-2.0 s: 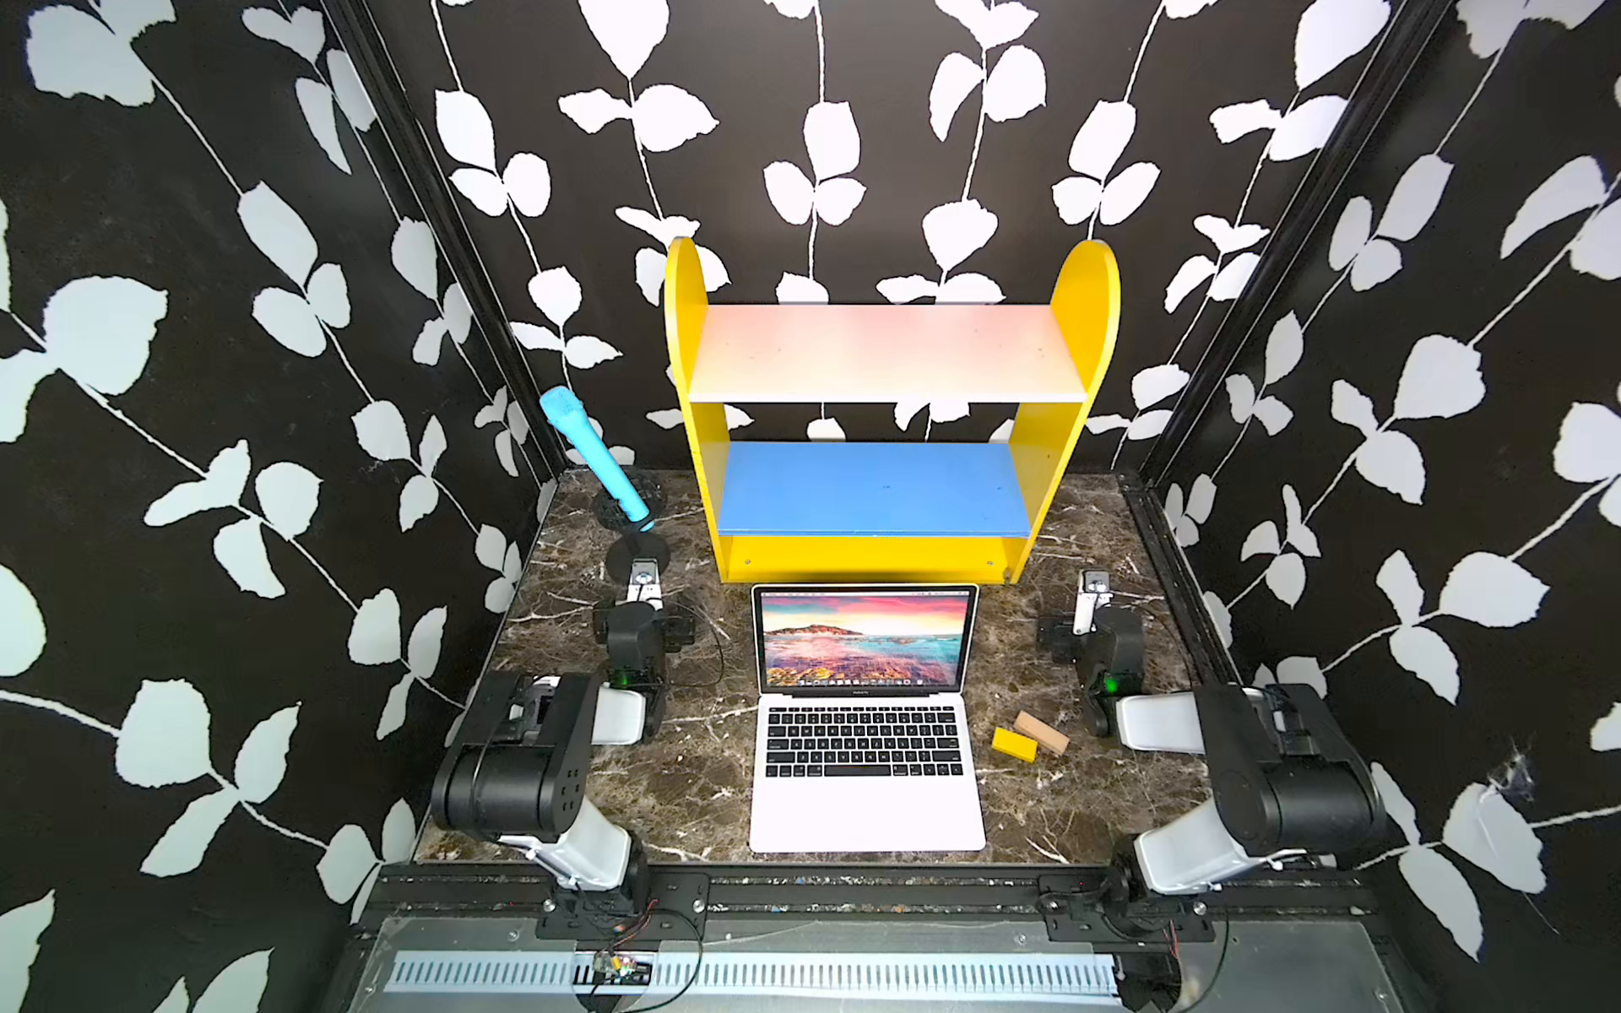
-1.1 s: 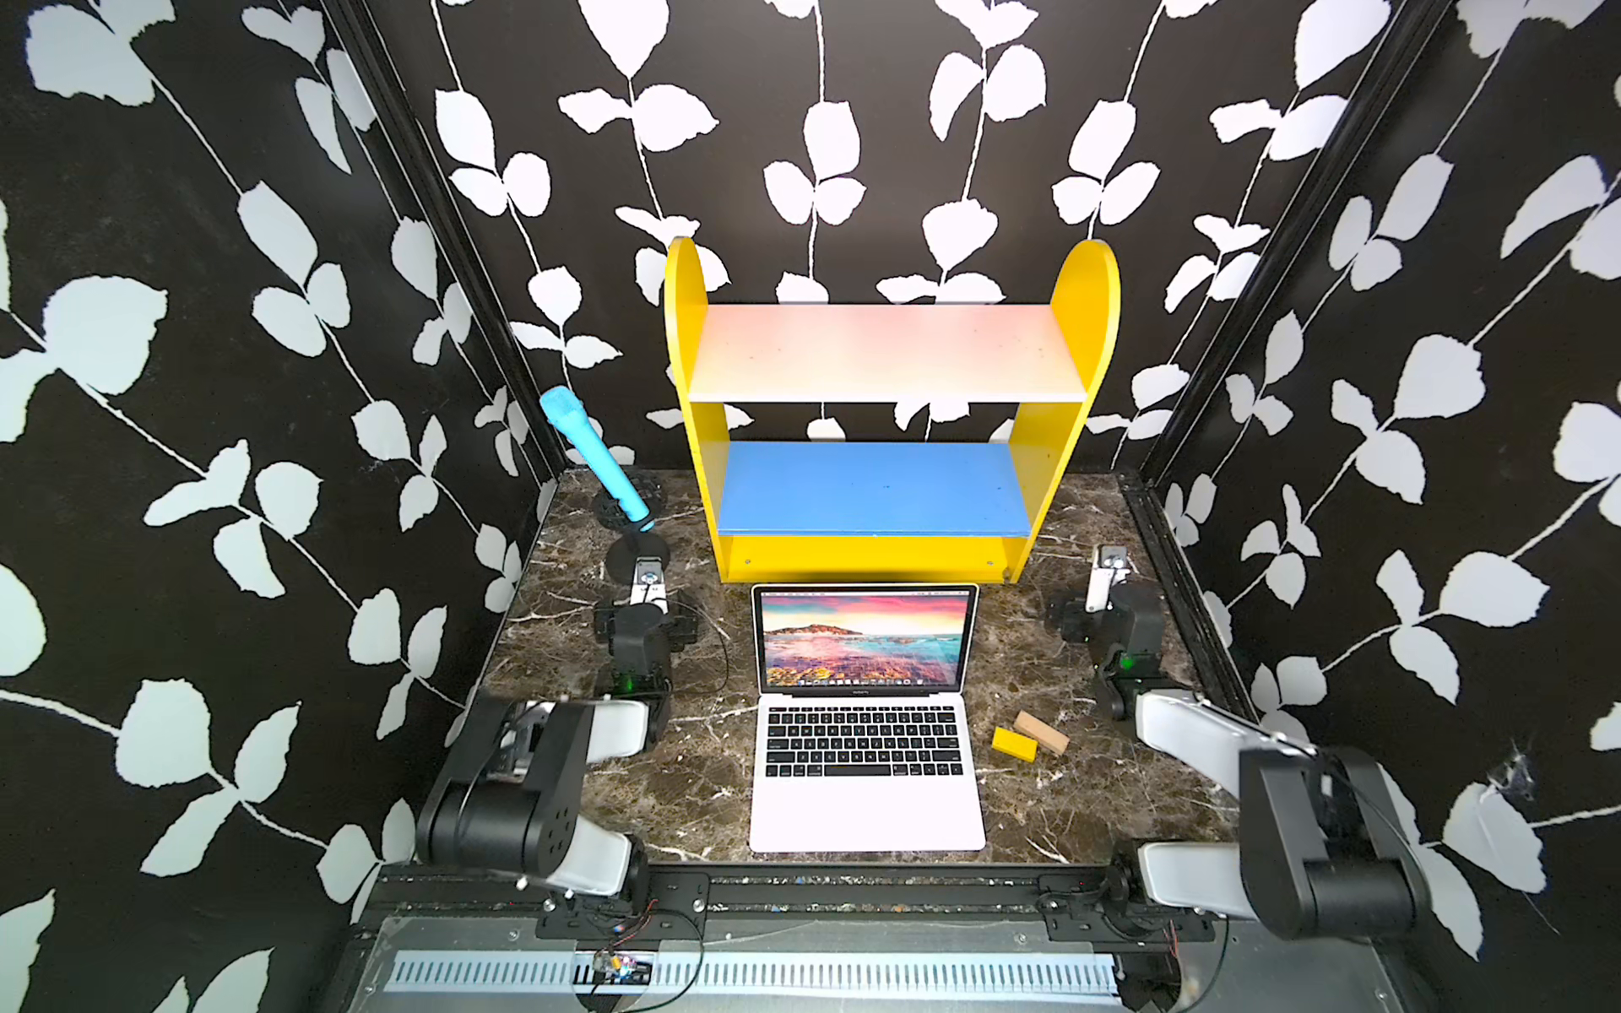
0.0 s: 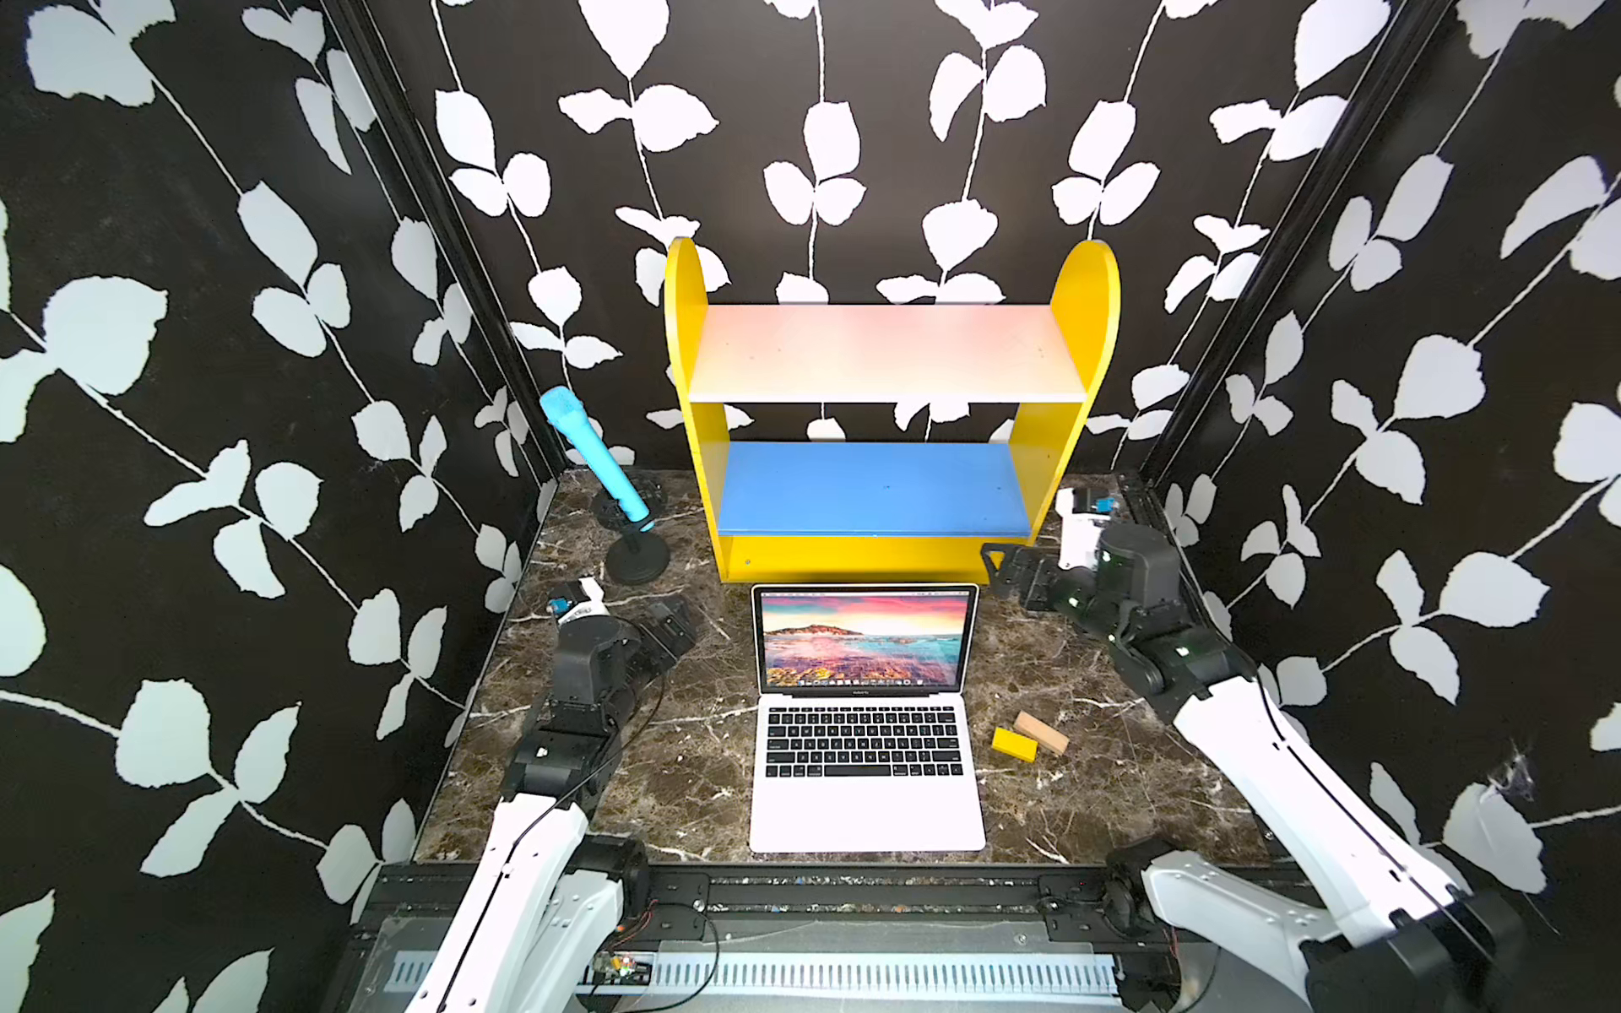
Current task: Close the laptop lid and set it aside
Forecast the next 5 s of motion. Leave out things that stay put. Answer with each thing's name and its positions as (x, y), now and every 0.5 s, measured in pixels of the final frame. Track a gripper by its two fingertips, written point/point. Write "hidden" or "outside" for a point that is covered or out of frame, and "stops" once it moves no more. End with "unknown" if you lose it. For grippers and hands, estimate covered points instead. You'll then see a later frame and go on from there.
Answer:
silver laptop: (866, 719) (866, 719) (866, 719) (866, 719) (866, 719) (866, 725) (866, 731) (866, 742) (866, 752) (866, 766) (866, 771)
robot's left gripper: (631, 637)/(681, 600) (670, 648)/(722, 621) stops
robot's right gripper: (986, 543)/(1037, 547) (906, 532)/(956, 522) (850, 529)/(888, 520) (850, 548)/(861, 545) (850, 562)/(854, 561) (846, 582)/(848, 581) (842, 596)/(844, 595) (838, 621)/(839, 620) (842, 643)/(843, 642) (840, 667)/(842, 666) (845, 685)/(846, 684)

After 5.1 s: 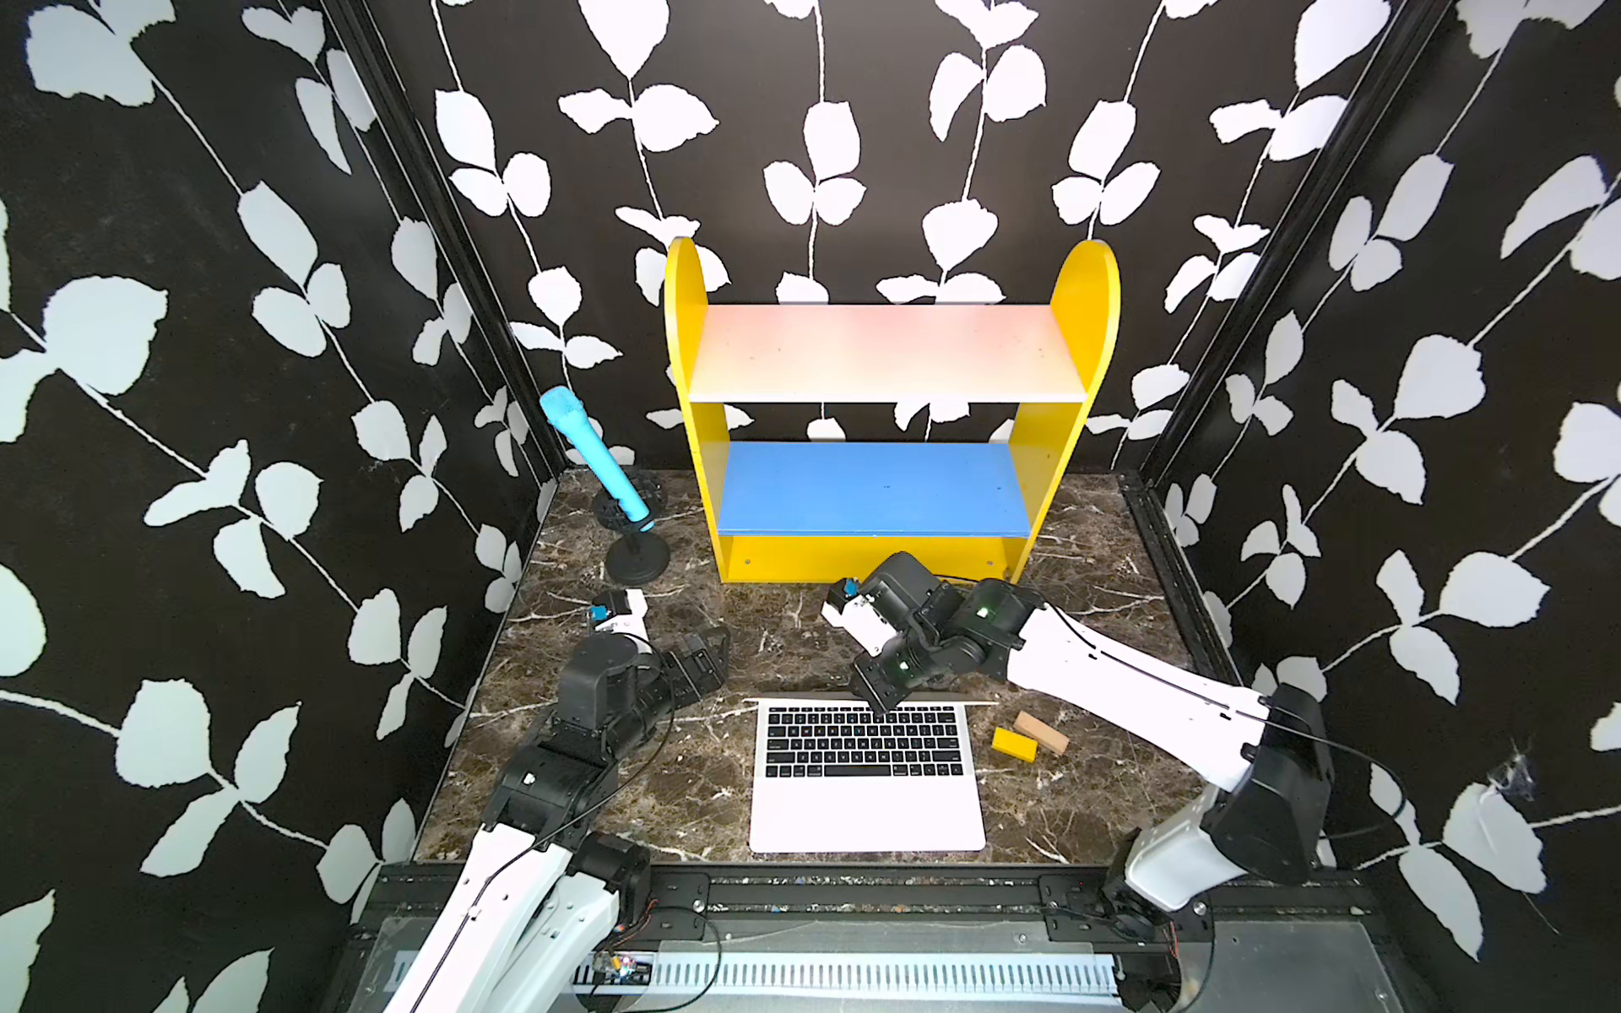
robot's left gripper: (676, 655)/(727, 633) (676, 655)/(728, 633) (678, 656)/(730, 634) (681, 661)/(733, 639) (683, 666)/(735, 644) (683, 667)/(735, 645) (683, 672)/(736, 650) (699, 697)/(752, 676) (712, 749)/(768, 731) (720, 795)/(779, 783) (745, 784)/(800, 775)
robot's right gripper: (846, 691)/(848, 689) (851, 712)/(853, 711) (857, 730)/(858, 728) (855, 746)/(856, 744) (850, 761)/(852, 760) (850, 770)/(851, 769) (859, 760)/(871, 751) (911, 754)/(939, 747) (946, 776)/(981, 780) (948, 793)/(981, 803) (940, 790)/(969, 802)

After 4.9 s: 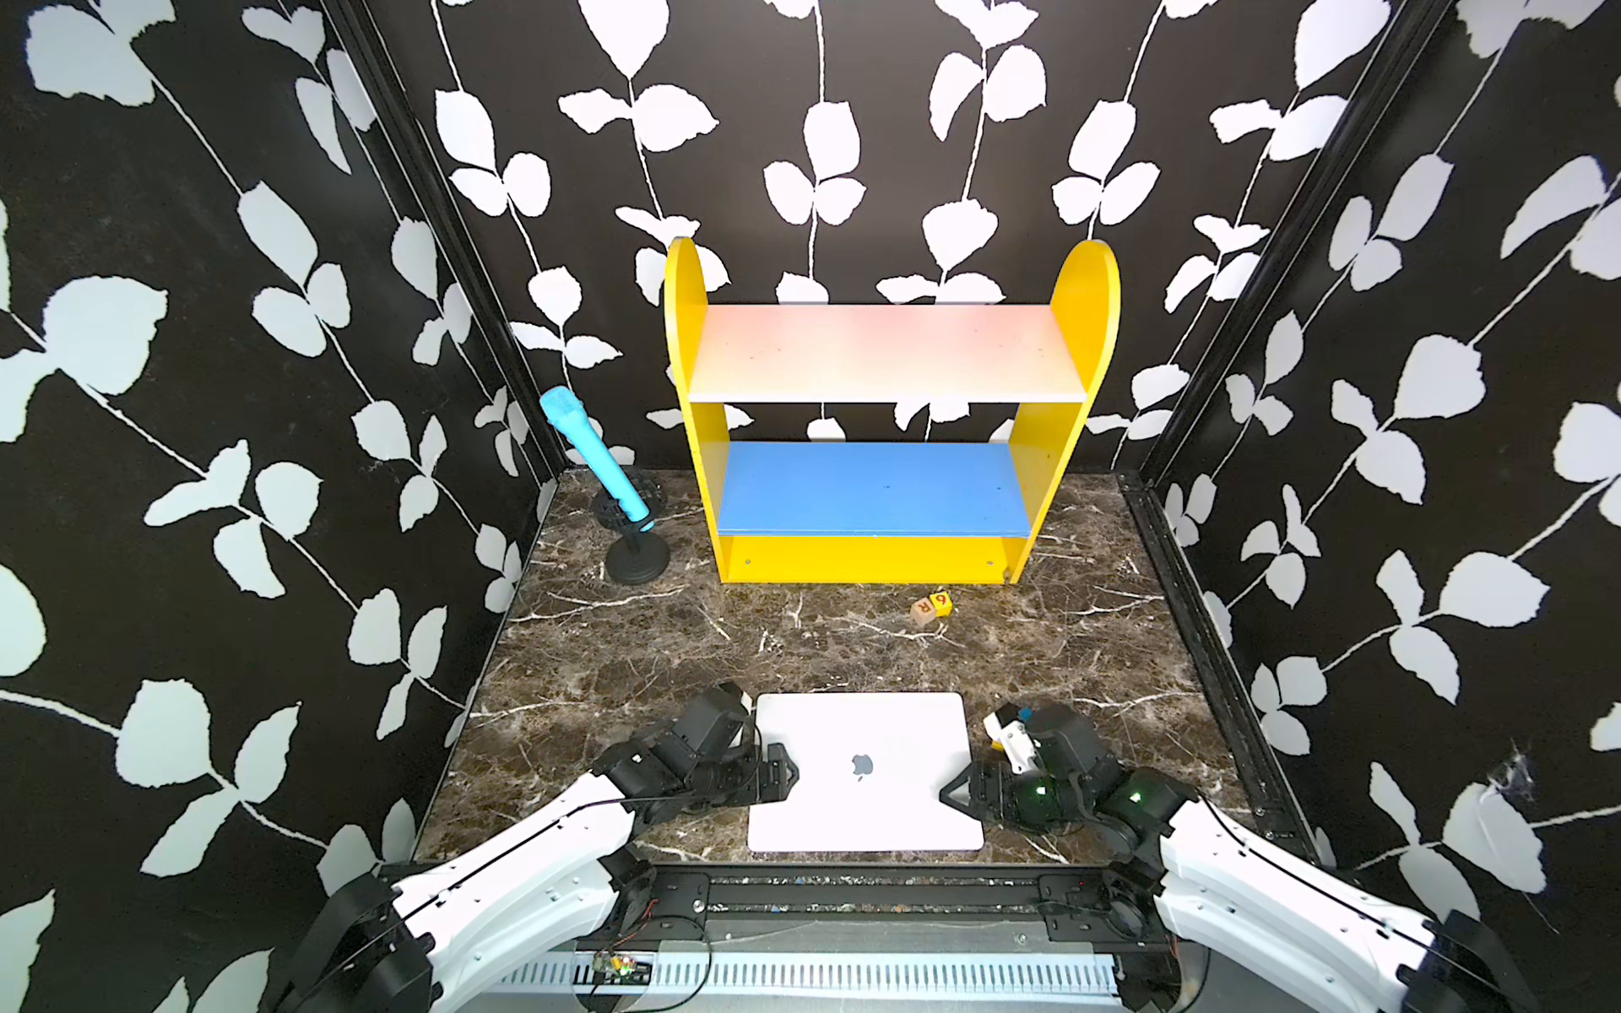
silver laptop: (864, 772) (859, 766) (863, 759) (869, 757) (869, 759) (869, 748) (869, 730) (873, 693) (883, 653) (898, 602) (913, 548)
robot's left gripper: (740, 787)/(796, 778) (750, 773)/(802, 765) (753, 762)/(800, 752) (772, 768)/(813, 757) (775, 775)/(809, 762) (773, 771)/(796, 759) (775, 759)/(792, 746) (783, 723)/(796, 711) (789, 687)/(802, 677) (797, 631)/(810, 621) (805, 572)/(816, 562)
robot's right gripper: (941, 791)/(971, 803) (936, 786)/(963, 798) (937, 782)/(959, 795) (941, 780)/(957, 792) (946, 782)/(958, 793) (945, 766)/(954, 775) (946, 743)/(953, 751) (954, 701)/(958, 708) (965, 663)/(968, 668) (987, 619)/(988, 624) (1002, 573)/(1003, 578)

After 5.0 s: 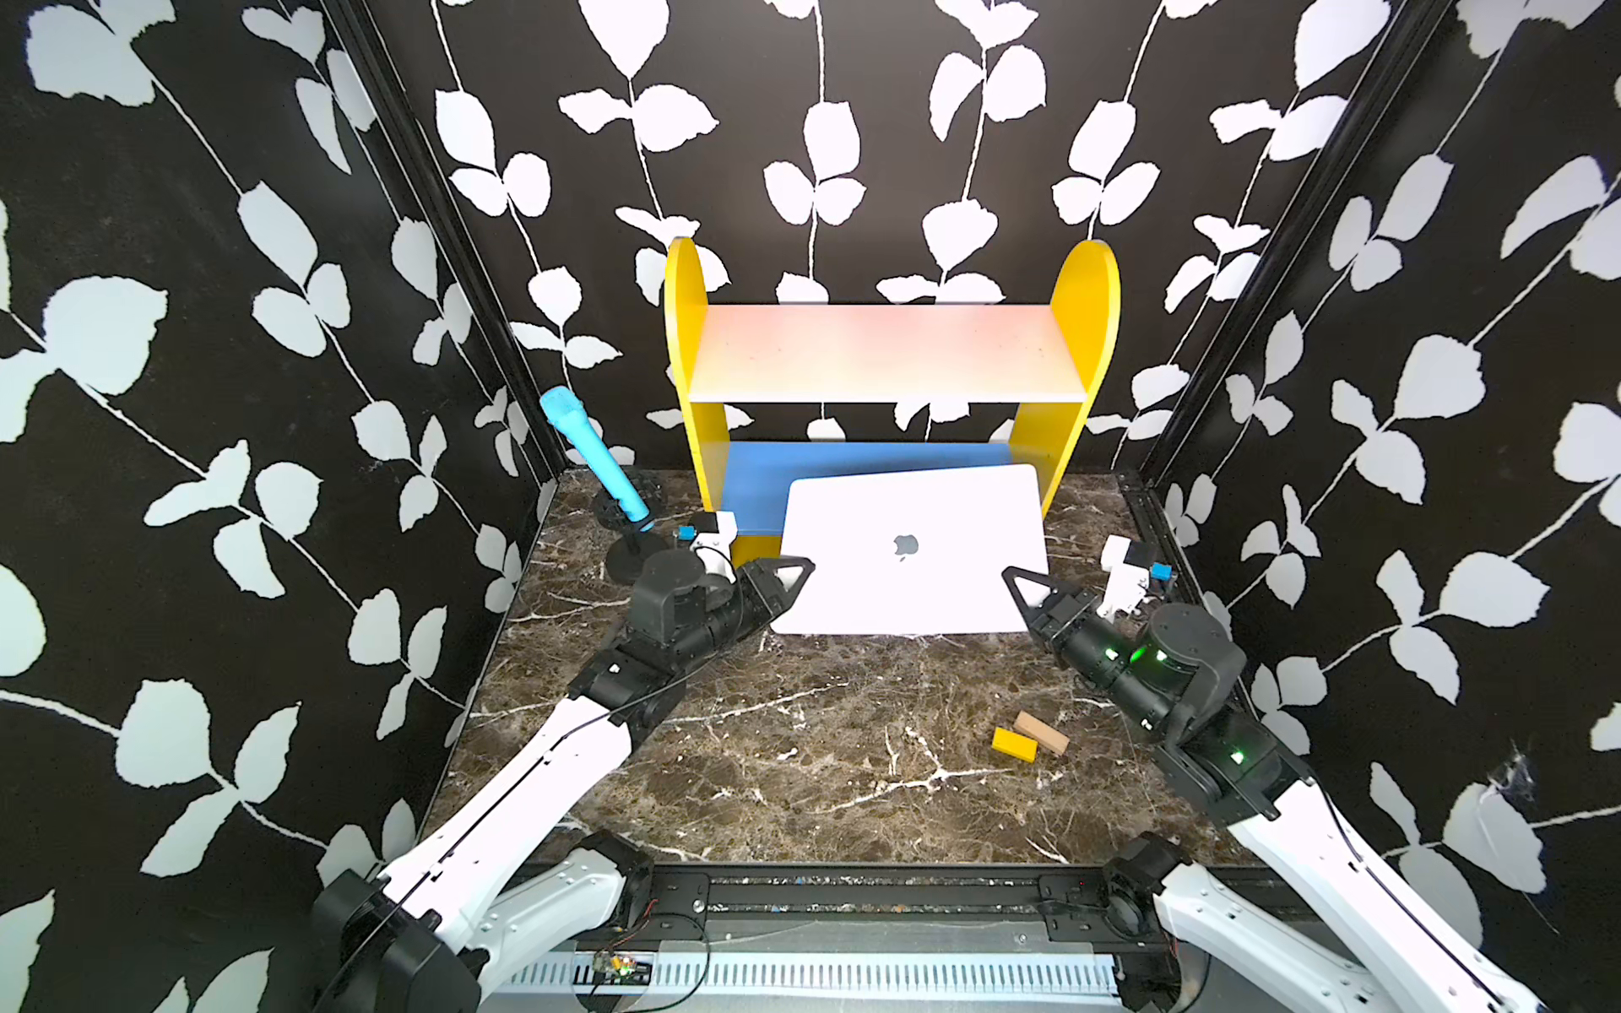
silver laptop: (912, 552) (932, 481) (917, 423) (906, 408) (898, 398) (895, 386) (896, 377) (893, 372) (885, 370) stops
robot's left gripper: (804, 576)/(815, 567) (813, 500)/(823, 491) (804, 446)/(814, 436) (799, 423)/(807, 412) (794, 408)/(800, 398) (793, 389)/(804, 369) (794, 372)/(809, 344) (789, 366)/(809, 327) (782, 374)/(810, 330) stops
robot's right gripper: (1001, 576)/(1002, 581) (1025, 513)/(1025, 518) (1014, 453)/(1015, 458) (997, 428)/(997, 434) (985, 427)/(985, 439) (985, 415)/(985, 428) (977, 400)/(978, 418) (962, 400)/(965, 424) (950, 384)/(954, 409) (948, 360)/(953, 385) (964, 350)/(971, 381)

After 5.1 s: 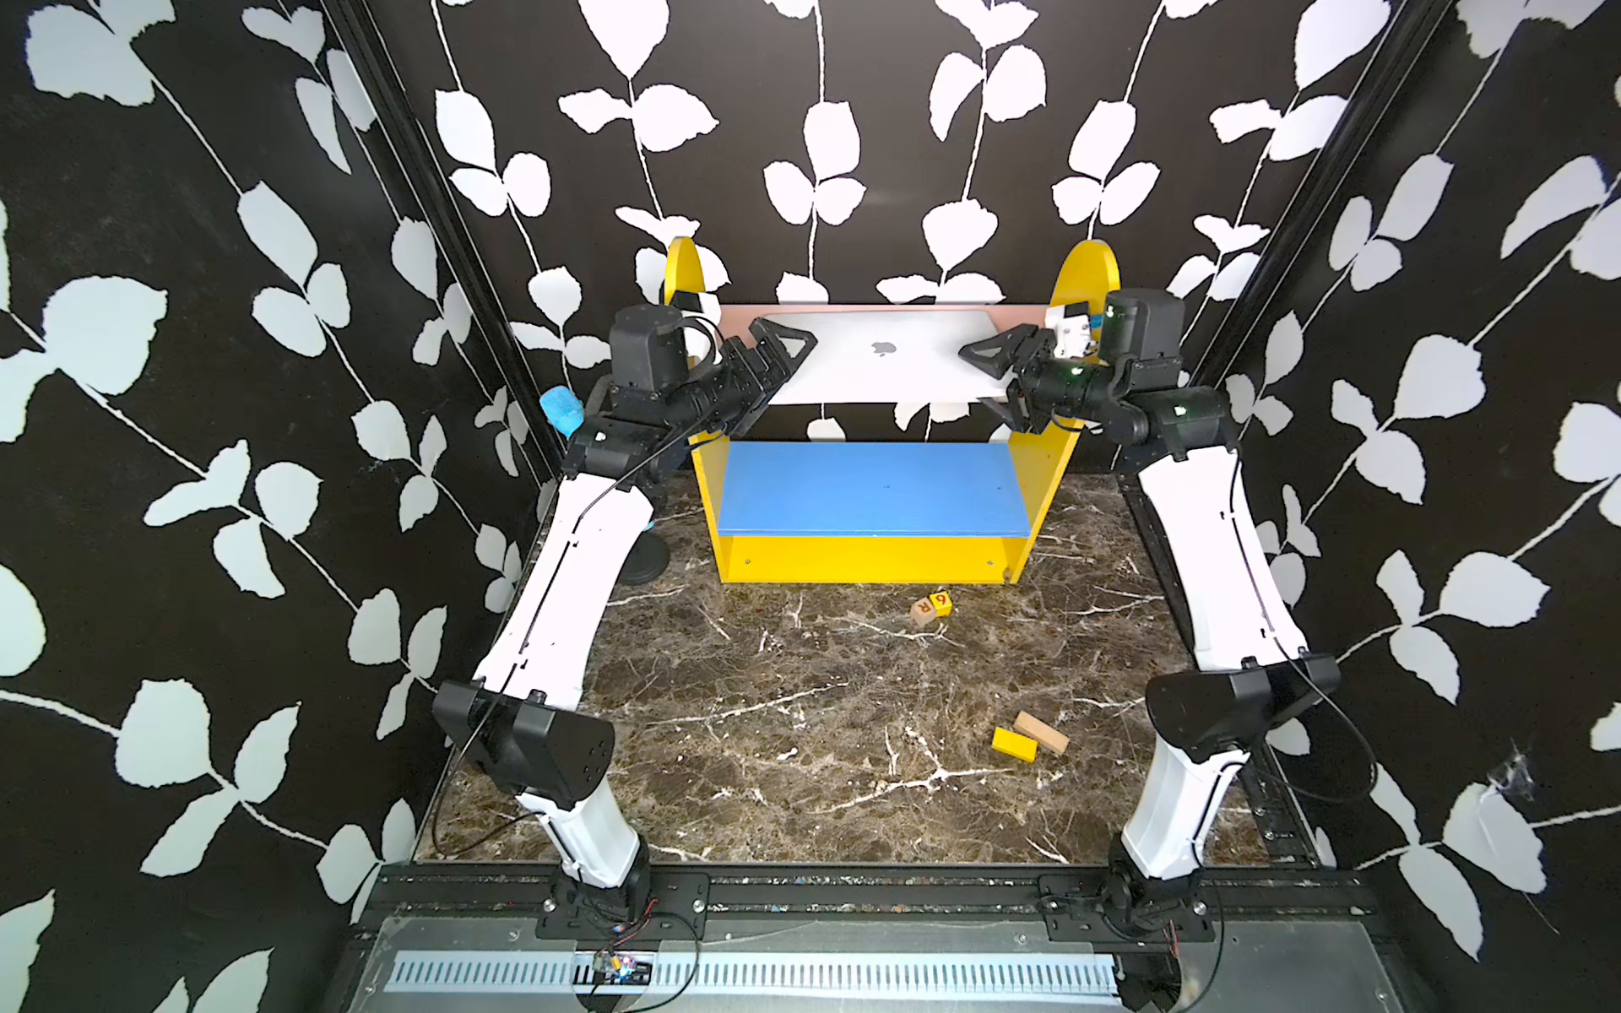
robot's left gripper: (777, 383)/(813, 339) (760, 395)/(794, 350) (751, 396)/(784, 351) (747, 402)/(781, 360) (746, 417)/(778, 386) (789, 436)/(812, 419) (828, 446)/(843, 437) (839, 433)/(848, 427) (844, 423)/(853, 417) (839, 410)/(848, 404) (837, 401)/(845, 395)
robot's right gripper: (964, 348)/(973, 383) (974, 354)/(986, 390) (980, 361)/(994, 396) (1015, 366)/(1029, 395) (1017, 410)/(1026, 430) (954, 431)/(963, 445) (920, 438)/(928, 446) (915, 428)/(921, 433) (909, 419)/(915, 424) (912, 408)/(917, 413) (924, 399)/(928, 404)

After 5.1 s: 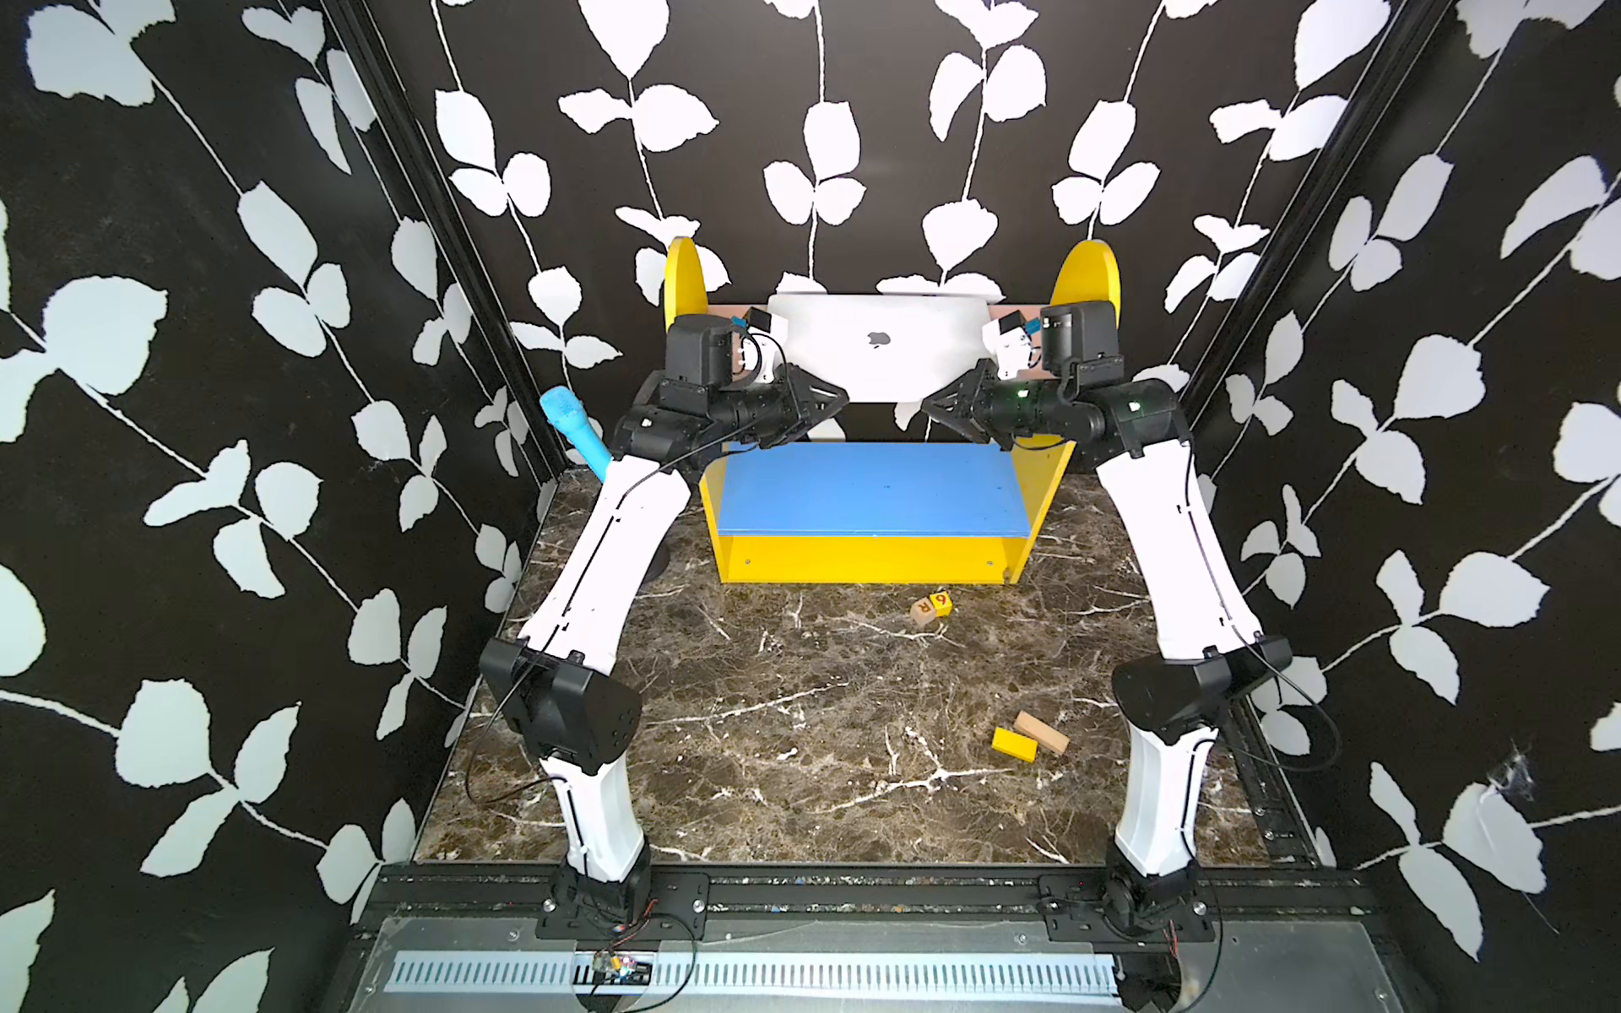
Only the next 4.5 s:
robot's left gripper: (836, 400)/(844, 394) (832, 396)/(840, 390) (829, 395)/(836, 388) (827, 393)/(834, 387) (819, 387)/(827, 380) (800, 395)/(810, 388) (754, 448)/(783, 444) (680, 516)/(744, 520) (624, 580)/(695, 572) (584, 626)/(655, 606)
robot's right gripper: (925, 398)/(929, 403) (928, 396)/(933, 401) (934, 394)/(938, 400) (938, 395)/(942, 400) (956, 394)/(961, 401) (990, 417)/(998, 425) (1021, 470)/(1043, 475) (1030, 526)/(1084, 522) (1060, 578)/(1126, 586) (1094, 608)/(1160, 633)

